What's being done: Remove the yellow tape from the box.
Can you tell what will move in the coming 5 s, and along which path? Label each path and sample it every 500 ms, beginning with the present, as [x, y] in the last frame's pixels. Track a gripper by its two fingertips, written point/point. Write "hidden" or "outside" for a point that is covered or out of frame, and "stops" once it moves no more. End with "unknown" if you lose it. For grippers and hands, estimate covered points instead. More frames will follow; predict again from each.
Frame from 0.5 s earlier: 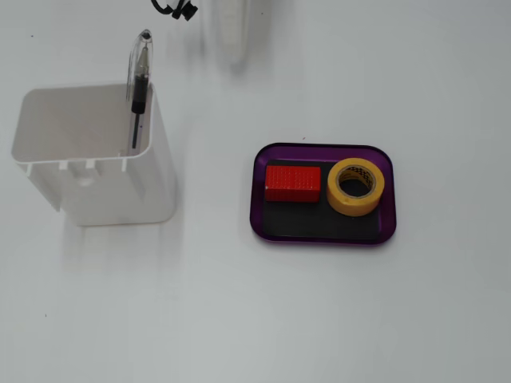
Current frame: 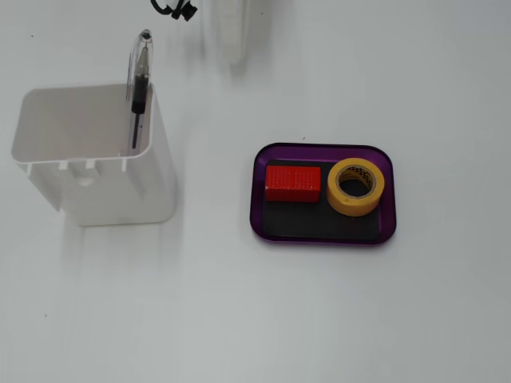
white robot gripper: [233, 63]/[237, 61] [234, 66]/[237, 62] [235, 69]/[237, 64] [236, 66]/[237, 61] [223, 29]/[224, 24] [304, 44]/[300, 35] [323, 93]/[312, 75] [342, 142]/[324, 115] [359, 171]/[336, 139] [371, 171]/[348, 141] [376, 178]/[352, 149]

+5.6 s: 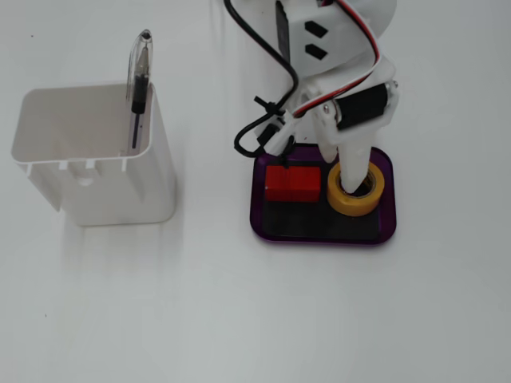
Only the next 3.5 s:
yellow tape roll: [355, 187] [355, 187] [347, 180] [344, 153] [353, 65] [308, 49] [292, 68] [277, 88]
white robot gripper: [350, 192]/[330, 162] [350, 188]/[331, 157] [342, 179]/[329, 159] [338, 152]/[332, 142] [348, 67]/[340, 59] [307, 45]/[303, 39] outside outside

